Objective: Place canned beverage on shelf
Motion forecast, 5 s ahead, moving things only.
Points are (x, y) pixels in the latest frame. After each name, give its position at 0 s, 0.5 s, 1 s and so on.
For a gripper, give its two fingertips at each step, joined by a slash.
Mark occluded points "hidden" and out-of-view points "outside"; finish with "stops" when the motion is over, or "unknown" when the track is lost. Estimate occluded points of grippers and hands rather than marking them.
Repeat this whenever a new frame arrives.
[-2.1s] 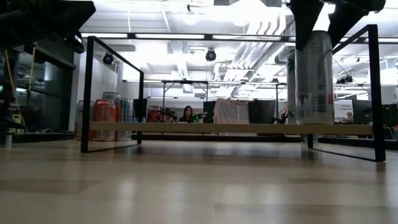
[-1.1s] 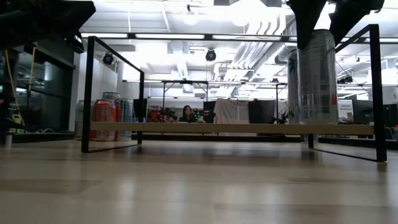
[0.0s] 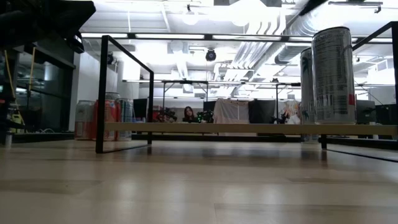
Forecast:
robot's left gripper: (95, 8)/(94, 8) (95, 8)/(94, 8) (95, 8)/(94, 8) (95, 8)/(94, 8) (95, 8)/(94, 8) (95, 8)/(94, 8) (95, 8)/(94, 8) (92, 1)/(92, 1) outside (137, 24)/(141, 18) (126, 59)/(137, 58)
robot's right gripper: outside/(299, 16) outside/(304, 16) outside/(339, 10) (335, 19)/(334, 20) (338, 35)/(338, 35) (332, 39)/(332, 39) (270, 3)/(270, 3) outside outside (239, 23)/(239, 23) (253, 36)/(253, 36)

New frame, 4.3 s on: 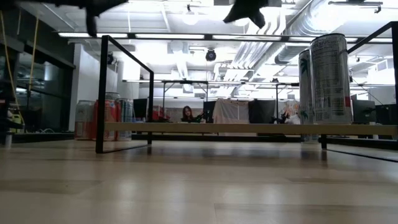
tall silver can with red band: (111, 116) (111, 116) (111, 116) (111, 116) (111, 116) (111, 116) (111, 116) (111, 116) (117, 98) (134, 63) (186, 1)
robot's left gripper: (131, 1)/outside (123, 51)/(133, 47) (110, 79)/(123, 81) (105, 90)/(118, 92) (105, 91)/(119, 92) (103, 91)/(118, 92) (105, 96)/(120, 96) (108, 102)/(122, 102) (109, 102)/(120, 103) (130, 59)/(139, 56) outside
robot's right gripper: (225, 22)/(225, 22) (256, 38)/(256, 38) (244, 27)/(244, 27) (242, 26)/(242, 26) (242, 22)/(242, 22) (242, 15)/(242, 15) stops

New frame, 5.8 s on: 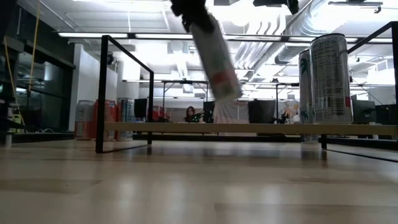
tall silver can with red band: (215, 58) (187, 72) (168, 76) (164, 79) (167, 78) (167, 78) (167, 78) (167, 78) (186, 77) (208, 76) (230, 76)
robot's left gripper: (212, 42)/(210, 35) (190, 55)/(186, 47) (180, 59)/(176, 52) (172, 64)/(168, 56) (176, 58)/(171, 45) (160, 29)/(153, 12) (153, 50)/(150, 45) (151, 64)/(151, 64) (171, 72)/(171, 72) (192, 61)/(192, 61) (208, 73)/(208, 73)

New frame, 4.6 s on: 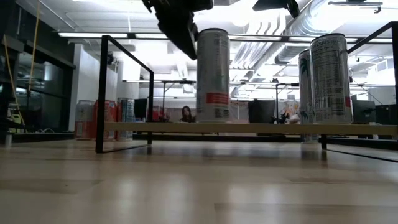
tall silver can with red band: (213, 76) (234, 76) (256, 75) (277, 75) (279, 75) (279, 75) (279, 75) (285, 74) (299, 71) (307, 68) (308, 68)
robot's left gripper: (195, 59)/(195, 59) (212, 73)/(212, 73) (238, 55)/(238, 55) (257, 38)/(257, 38) (206, 8)/(206, 8) outside outside (140, 1)/(140, 1) (140, 3)/(140, 3) (145, 12)/(145, 12) (145, 12)/(145, 12)
robot's right gripper: (253, 10)/(253, 10) (254, 11)/(254, 11) (254, 11)/(254, 11) (254, 11)/(254, 11) (249, 3)/(249, 3) (233, 18)/(233, 18) (254, 40)/(254, 40) (265, 47)/(265, 47) (275, 42)/(275, 42) (254, 34)/(254, 34) (248, 13)/(248, 13)

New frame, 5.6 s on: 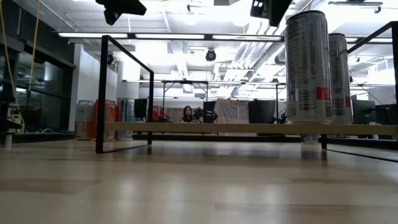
tall silver can with red band: (308, 68) (313, 68) (325, 68) (338, 68) (340, 68) (343, 68) (343, 68) (343, 68) (350, 68) (353, 68) (353, 68)
robot's left gripper: (145, 13)/(145, 13) (145, 14)/(145, 14) (145, 14)/(145, 14) (145, 14)/(145, 14) (145, 14)/(145, 14) (145, 14)/(145, 14) (145, 15)/(145, 15) (146, 15)/(146, 15) (146, 15)/(146, 15) (146, 15)/(146, 15) outside
robot's right gripper: (272, 30)/(272, 30) (274, 42)/(274, 42) (300, 44)/(300, 44) (306, 42)/(306, 42) (324, 47)/(324, 47) (303, 49)/(303, 49) (289, 75)/(289, 75) (311, 97)/(311, 97) (330, 96)/(330, 96) (338, 92)/(338, 92) (229, 22)/(229, 22)

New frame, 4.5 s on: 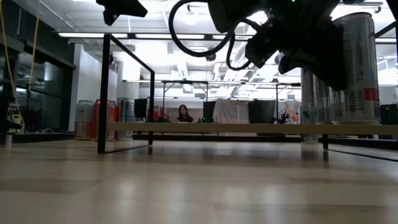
wooden shelf with black metal frame: (252, 111) (252, 111) (252, 111) (252, 111) (252, 111) (249, 112) (241, 113) stops
tall silver can with red band: (333, 80) (333, 80) (333, 80) (333, 80) (333, 80) (327, 82) (318, 85) stops
tall silver can with red band: (353, 68) (353, 68) (353, 68) (353, 68) (352, 69) (347, 72) (336, 77) stops
tall silver can with palm tree print: (317, 86) (317, 86) (317, 86) (317, 86) (316, 87) (311, 88) (302, 90) stops
robot's left gripper: (146, 15)/(146, 15) outside outside outside outside outside outside outside outside outside (145, 9)/(151, 0)
robot's right gripper: (338, 92)/(338, 92) (229, 22)/(229, 22) outside outside outside (393, 48)/(393, 48) (371, 21)/(371, 21) outside outside outside (216, 2)/(220, 16)

